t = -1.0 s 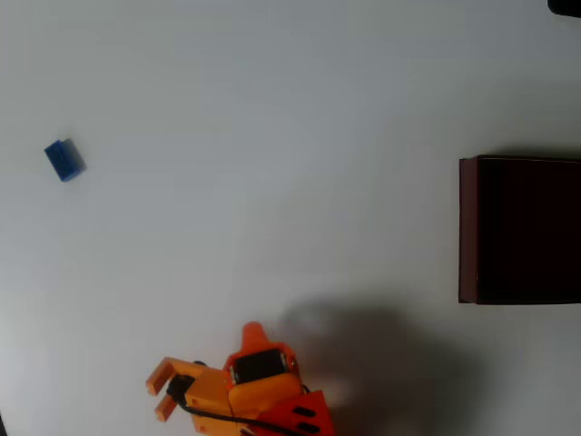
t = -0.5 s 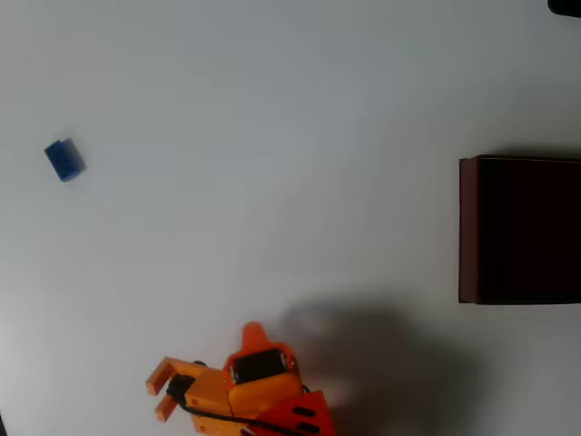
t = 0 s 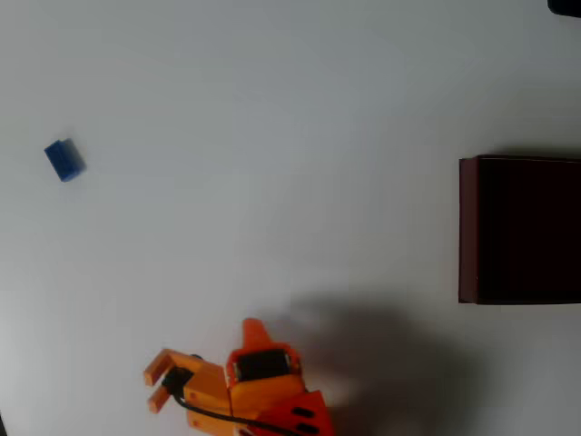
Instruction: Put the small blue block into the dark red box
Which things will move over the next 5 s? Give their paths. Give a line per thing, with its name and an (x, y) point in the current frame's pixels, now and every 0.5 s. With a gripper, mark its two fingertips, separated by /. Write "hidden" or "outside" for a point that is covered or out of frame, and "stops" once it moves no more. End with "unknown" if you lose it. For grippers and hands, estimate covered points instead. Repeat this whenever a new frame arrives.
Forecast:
gripper: (248, 334)/(248, 331) (221, 328)/(235, 314) (122, 303)/(164, 281) (68, 246)/(110, 227) (46, 214)/(86, 195) (38, 197)/(78, 174) (45, 186)/(84, 163) (45, 182)/(83, 159) (43, 179)/(72, 161) (49, 172)/(58, 166) (139, 167)/(147, 157)

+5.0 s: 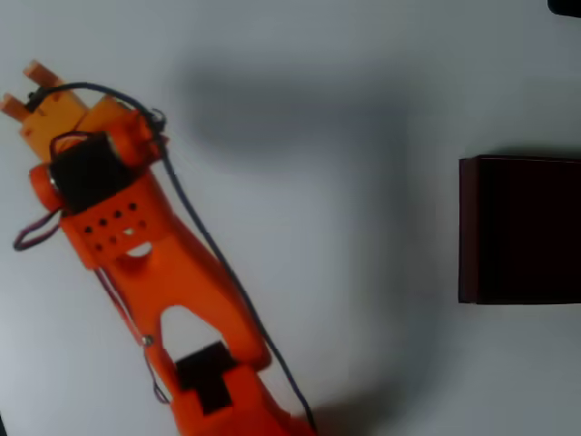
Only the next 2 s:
gripper: (139, 167)/(147, 157) (352, 251)/(362, 243) (487, 249)/(498, 244) (522, 259)/(555, 245) (380, 261)/(383, 256)

